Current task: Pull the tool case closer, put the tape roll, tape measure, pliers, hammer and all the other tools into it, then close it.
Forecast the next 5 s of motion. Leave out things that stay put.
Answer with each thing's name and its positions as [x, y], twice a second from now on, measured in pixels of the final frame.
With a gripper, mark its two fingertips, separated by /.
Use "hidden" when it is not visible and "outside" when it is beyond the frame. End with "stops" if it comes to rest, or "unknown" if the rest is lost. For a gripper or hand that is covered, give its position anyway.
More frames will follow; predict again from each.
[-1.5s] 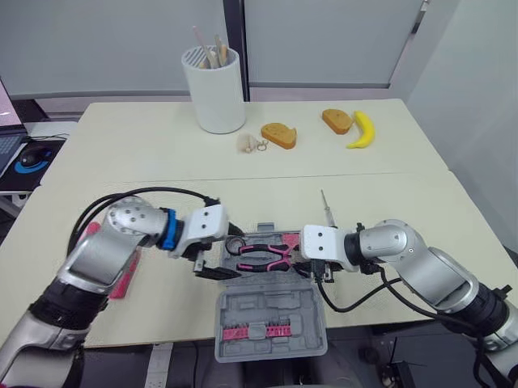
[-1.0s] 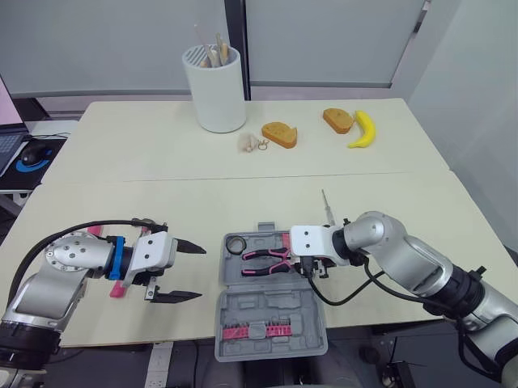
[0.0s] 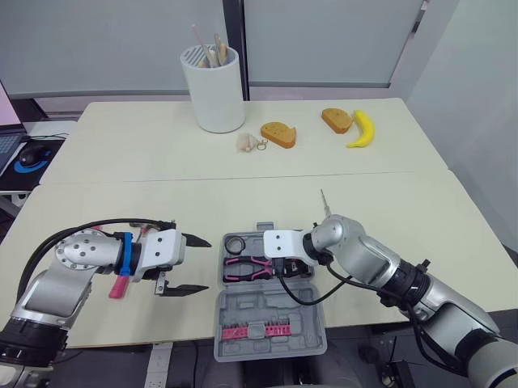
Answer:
grey tool case: [270, 294] [270, 294] [270, 294] [270, 294] [270, 294] [271, 294] [272, 293] [271, 287] [270, 271] [269, 263] [268, 261]
pink and black pliers: [260, 268] [260, 268] [260, 268] [260, 268] [260, 268] [261, 268] [263, 267] [264, 262] [264, 249] [263, 241] [261, 240]
left gripper: [212, 246]/[209, 287] [214, 246]/[212, 287] [216, 246]/[214, 287] [213, 259]/[212, 288] [207, 280]/[207, 290] [213, 287]/[214, 289] [228, 283]/[228, 285] [233, 276]/[233, 279] [234, 261]/[234, 264] [233, 254]/[233, 256] [228, 254]/[229, 257]
right gripper: [272, 263]/[272, 271] [268, 262]/[268, 268] [264, 261]/[264, 266] [284, 266]/[284, 270] [321, 275]/[321, 277] [328, 279]/[328, 282] [316, 281]/[316, 283] [311, 276]/[311, 278] [308, 263]/[308, 265] [306, 255]/[306, 257] [310, 251]/[310, 254]

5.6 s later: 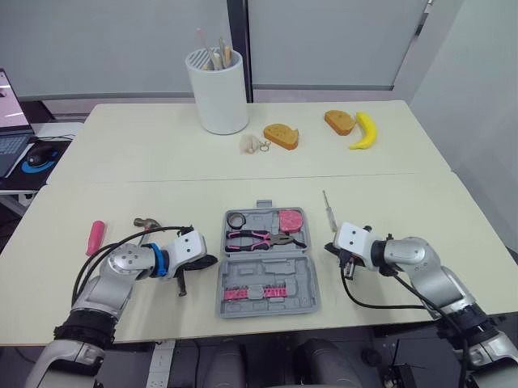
clear tester screwdriver: [330, 213] [330, 213] [330, 213] [330, 213] [330, 213] [331, 214] [331, 215] [336, 234] [341, 260] [337, 262] [333, 264]
left gripper: [216, 258]/[218, 261] [120, 242]/[134, 257] [49, 264]/[83, 275] [108, 238]/[136, 257] [160, 217]/[183, 244] [187, 217]/[205, 249] [214, 218]/[227, 255] [235, 231]/[242, 274] [248, 249]/[250, 296] [249, 247]/[252, 293] [250, 246]/[253, 290]
right gripper: [325, 245]/[325, 248] [385, 231]/[380, 242] [405, 208]/[387, 238] [379, 201]/[357, 227] [356, 198]/[332, 217] [347, 205]/[330, 217] [338, 211]/[329, 217] [338, 233]/[332, 235] [344, 256]/[338, 261] [341, 245]/[337, 262] [339, 235]/[336, 263]

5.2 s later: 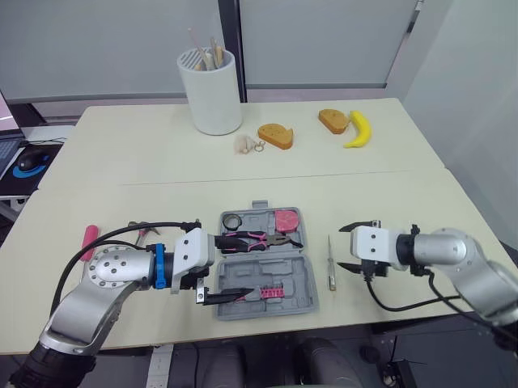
clear tester screwdriver: [331, 265] [331, 265] [331, 265] [338, 268] [350, 272] [356, 270] [351, 261] [349, 260] [349, 260] [351, 260] [340, 254]
left gripper: [250, 246]/[254, 289] [253, 249]/[259, 293] [257, 252]/[263, 297] [261, 251]/[266, 297] [265, 249]/[268, 294] [268, 247]/[270, 291] [266, 243]/[269, 289] [249, 247]/[252, 292] [235, 251]/[238, 296] [231, 247]/[235, 293] [209, 248]/[216, 292]
right gripper: [338, 230]/[336, 264] [337, 244]/[333, 264] [336, 258]/[329, 264] [341, 266]/[335, 267] [351, 270]/[346, 272] [357, 267]/[353, 271] [356, 250]/[344, 256] [357, 251]/[337, 256] [357, 257]/[337, 260] [355, 258]/[344, 261] [342, 251]/[338, 256]

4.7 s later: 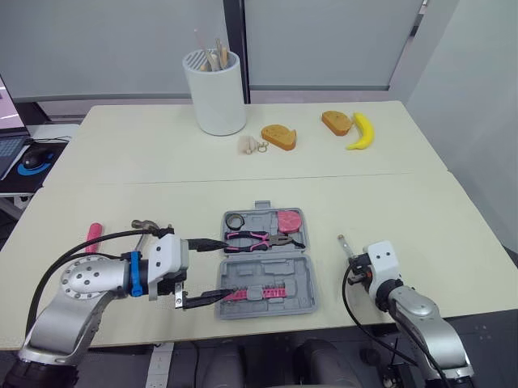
clear tester screwdriver: [352, 259] [332, 250] [278, 262] [265, 270] [256, 267] stops
left gripper: [230, 245]/[235, 290] [196, 251]/[203, 293] [185, 258]/[192, 299] [189, 259]/[196, 302] [191, 260]/[197, 302] [194, 261]/[200, 303] [184, 259]/[193, 298] [133, 251]/[155, 275] [82, 242]/[117, 252] [19, 302]/[57, 302] [40, 278]/[74, 283]
right gripper: [354, 258]/[349, 260] [333, 247]/[330, 253] [279, 259]/[278, 265] [266, 266]/[266, 272] [260, 263]/[260, 269] [259, 258]/[259, 266] [267, 256]/[267, 261] [298, 237]/[297, 243] [328, 218]/[326, 225] [386, 239]/[376, 279] [402, 229]/[393, 266]

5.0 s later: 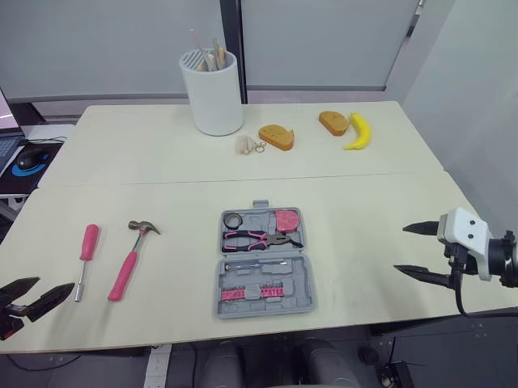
pink-handled hammer: [135, 254] [135, 254] [135, 254] [135, 254] [137, 253] [150, 261] [166, 271] [172, 271] [177, 278] stops
left gripper: [40, 278]/[74, 283] [39, 282]/[74, 288] [68, 276]/[103, 280] [107, 261]/[142, 260] [130, 245]/[156, 242] [151, 245]/[165, 244] [173, 253]/[178, 254] [182, 252]/[187, 254] [190, 259]/[194, 261] [183, 255]/[198, 264] [184, 254]/[196, 263]
right gripper: [402, 229]/[393, 266] [394, 227]/[386, 265] [356, 220]/[353, 262] [322, 219]/[322, 264] [313, 222]/[314, 267] [312, 224]/[314, 270] [313, 225]/[315, 272] [313, 228]/[315, 274] [312, 230]/[313, 276] [306, 230]/[308, 276] [299, 226]/[300, 275]

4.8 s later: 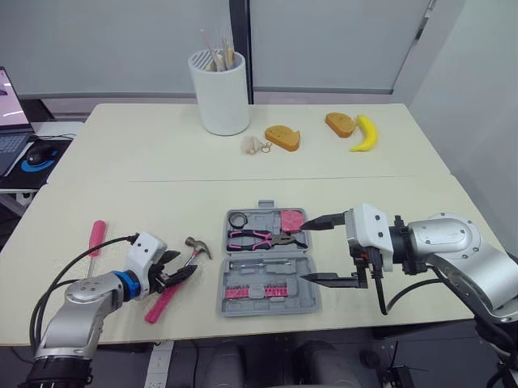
pink-handled hammer: [177, 278] [173, 276] [166, 264] [237, 276] [263, 280] [268, 280] stops
left gripper: [180, 252]/[197, 265] [189, 257]/[193, 260] [188, 245]/[192, 250] [262, 270]/[264, 275] [287, 276]/[288, 281] [291, 276]/[292, 280] [293, 275]/[294, 279] [291, 253]/[291, 268] [275, 261]/[275, 272] [264, 278]/[264, 281] [259, 273]/[260, 276]
right gripper: [299, 227]/[300, 276] [298, 225]/[299, 274] [304, 225]/[305, 273] [332, 242]/[333, 289] [339, 248]/[340, 296] stops

